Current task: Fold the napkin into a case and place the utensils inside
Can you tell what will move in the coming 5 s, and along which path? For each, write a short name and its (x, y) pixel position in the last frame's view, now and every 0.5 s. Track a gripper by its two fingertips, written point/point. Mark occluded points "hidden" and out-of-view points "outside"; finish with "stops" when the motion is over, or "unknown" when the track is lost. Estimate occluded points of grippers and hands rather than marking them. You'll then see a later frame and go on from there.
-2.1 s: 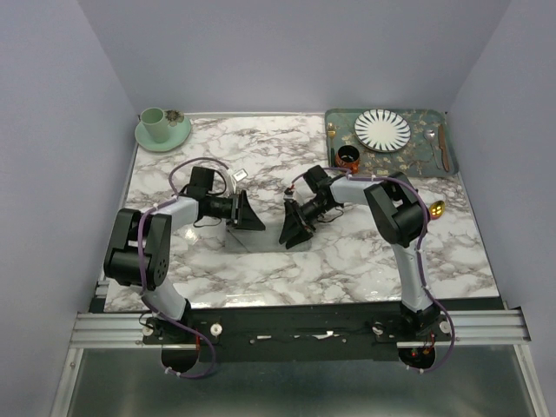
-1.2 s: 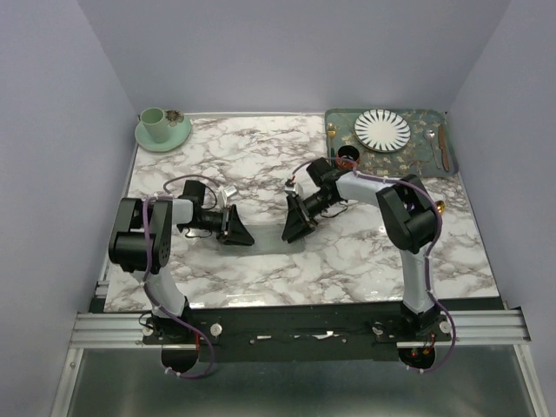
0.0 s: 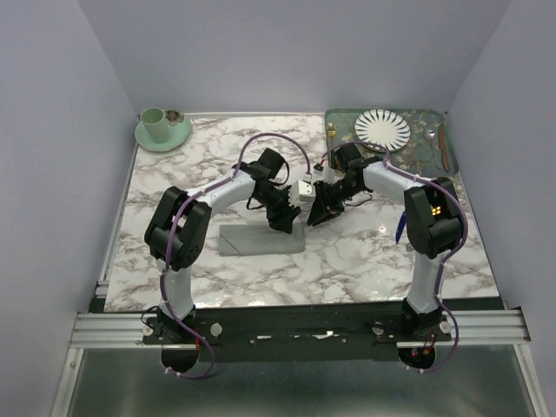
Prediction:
robot's left gripper: (291, 220)/(292, 232) (292, 227)/(292, 238) (291, 240)/(291, 240) (289, 243)/(289, 243) (288, 249)/(288, 249) (284, 252)/(284, 252) (280, 250)/(280, 250) stops
robot's right gripper: (308, 223)/(312, 224) (309, 224)/(313, 225) (309, 225)/(313, 225) (306, 228)/(308, 228) (295, 237)/(296, 237) (295, 237)/(296, 237) (295, 236)/(296, 236) (295, 235)/(298, 234) (292, 234)/(294, 232) (287, 241)/(289, 239) (290, 241)/(292, 238)

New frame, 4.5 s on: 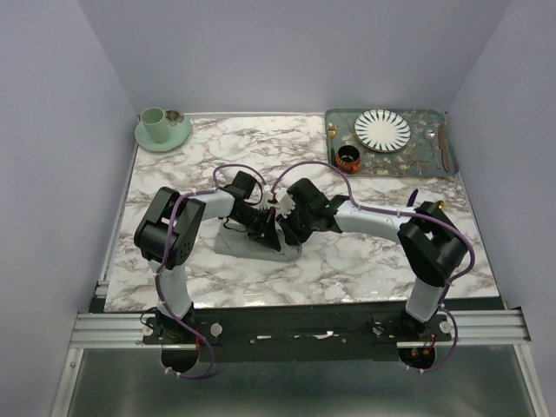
robot's left gripper: (280, 249)/(280, 249) (280, 248)/(280, 248) (280, 247)/(280, 247) (282, 235)/(282, 235) (283, 236)/(283, 236) (269, 220)/(275, 221) (279, 232)/(279, 232) (290, 236)/(290, 236) (289, 237)/(289, 237) (292, 235)/(292, 235) (279, 226)/(283, 224)

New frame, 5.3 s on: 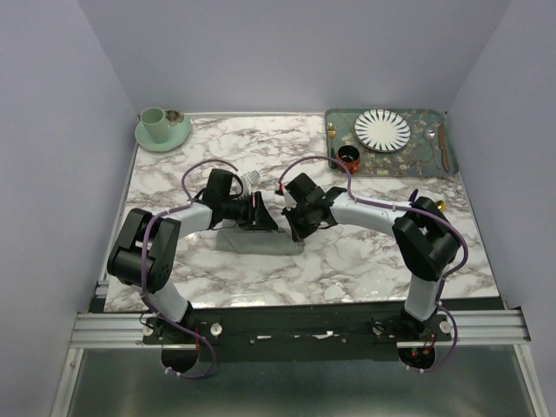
robot's left gripper: (271, 227)/(277, 226) (243, 217)/(249, 222) (259, 230)/(260, 240) (266, 225)/(266, 234) (263, 227)/(262, 238) (260, 231)/(259, 241) (260, 235)/(259, 244) (261, 238)/(261, 238) (263, 236)/(263, 236) (266, 236)/(266, 236) (265, 232)/(264, 239)
robot's right gripper: (295, 238)/(295, 238) (289, 235)/(298, 230) (277, 219)/(283, 217) (268, 221)/(274, 219) (265, 225)/(271, 224) (265, 230)/(267, 229) (266, 230)/(266, 230) stops

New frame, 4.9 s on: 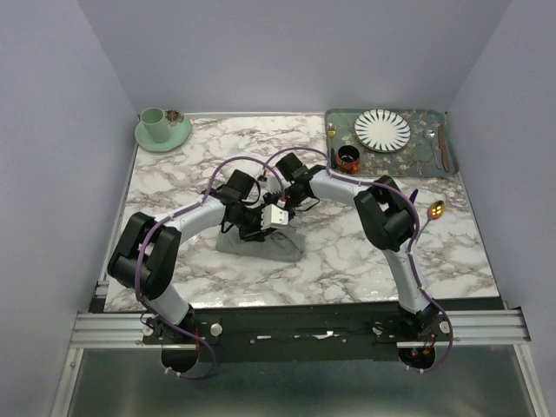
robot's left gripper: (265, 233)/(265, 240) (274, 233)/(273, 242) (283, 239)/(282, 247) (283, 240)/(282, 246) (281, 245)/(281, 245) (285, 242)/(285, 242) (281, 237)/(281, 243) (277, 227)/(277, 238) (240, 212)/(245, 218) (225, 219)/(231, 221) (225, 221)/(232, 223)
robot's right gripper: (266, 234)/(266, 234) (265, 235)/(265, 235) (265, 235)/(265, 235) (265, 235)/(265, 235) (265, 235)/(265, 235) (265, 236)/(265, 236) (265, 236)/(265, 236) (266, 231)/(268, 231) (284, 219)/(292, 212) (279, 236)/(283, 221) (277, 239)/(279, 230)

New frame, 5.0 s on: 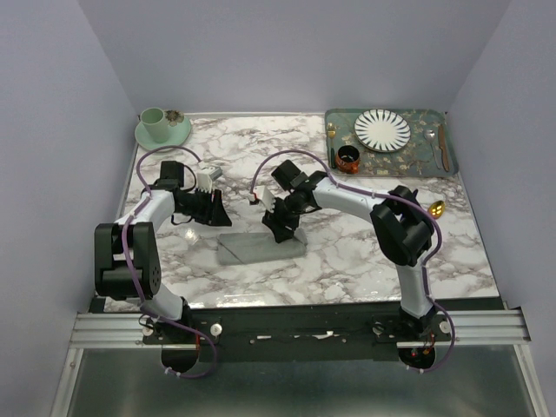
grey cloth napkin: (262, 247) (262, 245) (262, 245) (262, 245) (262, 245) (263, 245) (265, 231) (259, 181) (255, 189) (257, 201) (266, 205)
robot's left gripper: (225, 221)/(232, 223) (225, 222)/(230, 227) (224, 221)/(229, 228) (221, 217)/(226, 224) (221, 220)/(226, 227) (221, 220)/(226, 226) (221, 219)/(227, 225) (219, 214)/(225, 220) (214, 212)/(220, 218) (213, 212)/(219, 218) (216, 197)/(222, 202)
robot's right gripper: (277, 241)/(279, 229) (279, 235)/(279, 234) (275, 238)/(277, 226) (268, 241)/(269, 228) (269, 242)/(270, 235) (271, 237)/(271, 237) (277, 222)/(277, 222) (280, 180)/(280, 180) (279, 189)/(279, 189) (277, 207)/(279, 201) (273, 225)/(279, 206)

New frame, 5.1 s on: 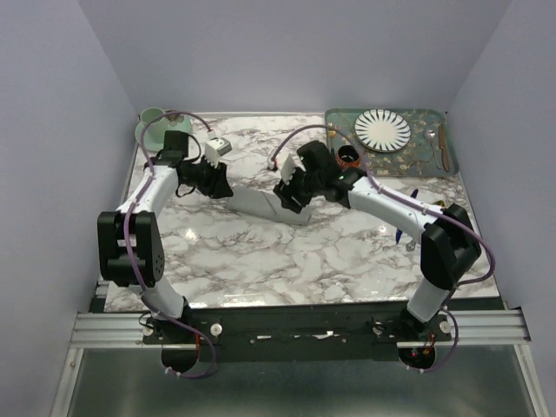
grey cloth napkin: (268, 206) (268, 212) (264, 222) (266, 222) (271, 229) (275, 236) (279, 238) (281, 243) stops
robot's left gripper: (229, 189)/(233, 193) (241, 197)/(245, 199) (235, 203)/(241, 206) (223, 217)/(229, 220) (232, 213)/(237, 216) (256, 206)/(261, 209) (258, 213)/(263, 217) (238, 190)/(247, 194) (236, 177)/(245, 182) (232, 176)/(242, 181) (229, 175)/(240, 180)
robot's right gripper: (282, 206)/(289, 192) (300, 221)/(305, 213) (295, 243)/(300, 233) (293, 223)/(300, 215) (296, 256)/(302, 248) (287, 265)/(296, 257) (312, 224)/(325, 218) (386, 213)/(404, 213) (408, 200)/(423, 203) (406, 207)/(416, 210) (407, 208)/(412, 210)

